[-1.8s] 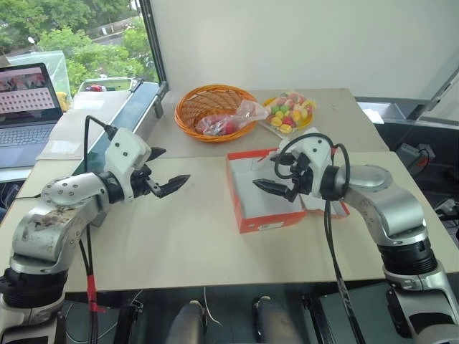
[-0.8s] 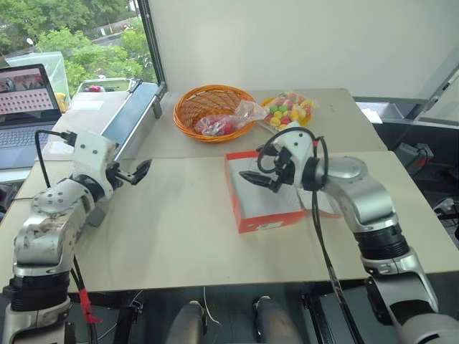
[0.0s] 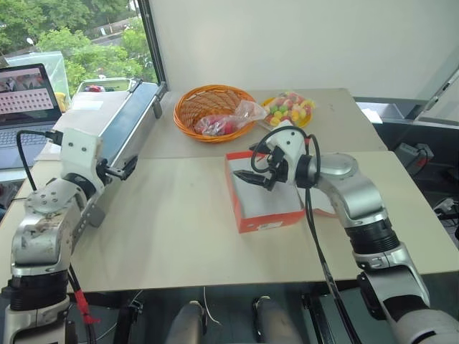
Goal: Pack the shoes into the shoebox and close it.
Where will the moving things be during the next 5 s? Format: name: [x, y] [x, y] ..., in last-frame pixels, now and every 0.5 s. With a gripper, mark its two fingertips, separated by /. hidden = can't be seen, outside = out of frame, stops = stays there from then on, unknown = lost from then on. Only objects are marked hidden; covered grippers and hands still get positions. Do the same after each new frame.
white sneaker with brown stripes: hidden [77, 53] [119, 82] [131, 104] [115, 124] [96, 147] [89, 156] [126, 102] [168, 73] [206, 85] [245, 97]
left gripper: [98, 144]/[138, 156] [95, 145]/[137, 156] [85, 145]/[131, 154] [52, 152]/[108, 159] [36, 162]/[96, 168] [38, 167]/[94, 173] [52, 160]/[96, 167] [97, 111]/[129, 115] [144, 86]/[169, 88] [181, 98]/[204, 101] [219, 110]/[240, 115]
right gripper: [233, 173]/[249, 148] [234, 173]/[250, 148] [228, 170]/[243, 145] [217, 169]/[232, 144] [213, 172]/[229, 147] [216, 174]/[233, 149] [221, 162]/[238, 142] [235, 99]/[246, 102] [248, 65]/[254, 80] [247, 68]/[253, 84] [247, 72]/[252, 87]

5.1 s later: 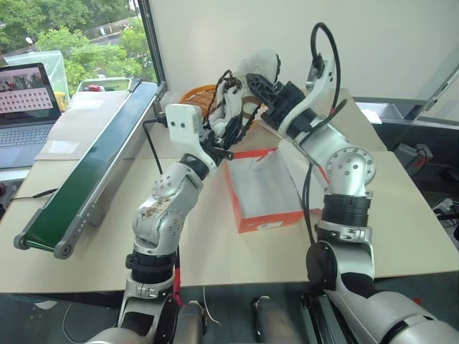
white sneaker with brown stripes: [243, 97] [258, 129] [269, 167] [272, 178] [275, 190] stops
white sneaker with brown stripes: hidden hidden hidden hidden hidden hidden hidden hidden [146, 77] [138, 92] [125, 111]
left gripper: [217, 110]/[240, 115] [211, 136]/[237, 142] [211, 154]/[239, 161] [212, 156]/[241, 162] [213, 158]/[243, 163] [170, 158]/[208, 163] [97, 156]/[150, 162] [34, 158]/[100, 162] [38, 168]/[99, 177] [44, 161]/[104, 171] [40, 157]/[99, 167]
right gripper: [247, 75]/[251, 87] [255, 112]/[261, 115] [260, 153]/[267, 147] [252, 161]/[264, 148] [245, 168]/[260, 149] [229, 165]/[244, 142] [212, 170]/[224, 144] [196, 172]/[208, 145] [195, 177]/[208, 152] [196, 179]/[210, 155] [196, 182]/[210, 158]

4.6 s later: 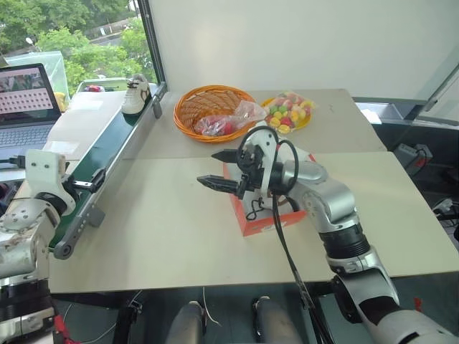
white sneaker with brown stripes: [136, 95] [122, 115] [108, 134] [91, 160] [93, 175] [164, 152] [217, 129] [219, 101] [220, 104] [221, 107] [256, 139]
left gripper: [46, 158]/[105, 169] [39, 157]/[98, 166] [32, 156]/[92, 163] [29, 163]/[83, 169] [68, 178]/[95, 182] [147, 155]/[163, 158] [202, 137]/[218, 139] [202, 113]/[217, 115] [202, 116]/[220, 116] [203, 120]/[227, 119] [183, 142]/[203, 143]
right gripper: [196, 179]/[211, 156] [196, 183]/[210, 158] [196, 187]/[209, 161] [196, 189]/[208, 163] [194, 186]/[207, 159] [188, 163]/[203, 143] [223, 93]/[229, 105] [219, 99]/[224, 109] [222, 101]/[227, 109] [226, 103]/[229, 108] [257, 135]/[262, 132]

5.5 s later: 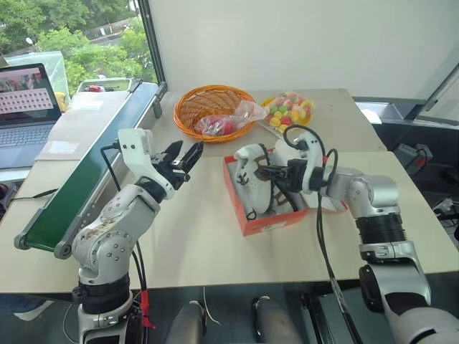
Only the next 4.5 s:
white sneaker with brown stripes: [253, 178] [250, 188] [252, 190] [253, 191] [252, 191] [246, 190] [246, 190] [246, 190] hidden hidden
red shoebox with hinged lid: [280, 188] [281, 189] [283, 190] [285, 189] [285, 189] [280, 188] [284, 182] [286, 177] [272, 186] [263, 192]
left gripper: [182, 140]/[203, 141] [181, 139]/[202, 140] [193, 147]/[212, 153] [209, 158]/[225, 171] [221, 156]/[237, 178] [225, 155]/[239, 182] [222, 155]/[236, 183] [220, 154]/[236, 181] [216, 155]/[234, 179] [211, 155]/[231, 178]
right gripper: [255, 173]/[261, 168] [252, 183]/[258, 176] [273, 186]/[280, 180] [299, 189]/[307, 185] [309, 249]/[316, 248] [320, 229]/[324, 228] [323, 202]/[328, 200] [313, 184]/[318, 181] [277, 185]/[282, 180] [257, 187]/[263, 181]

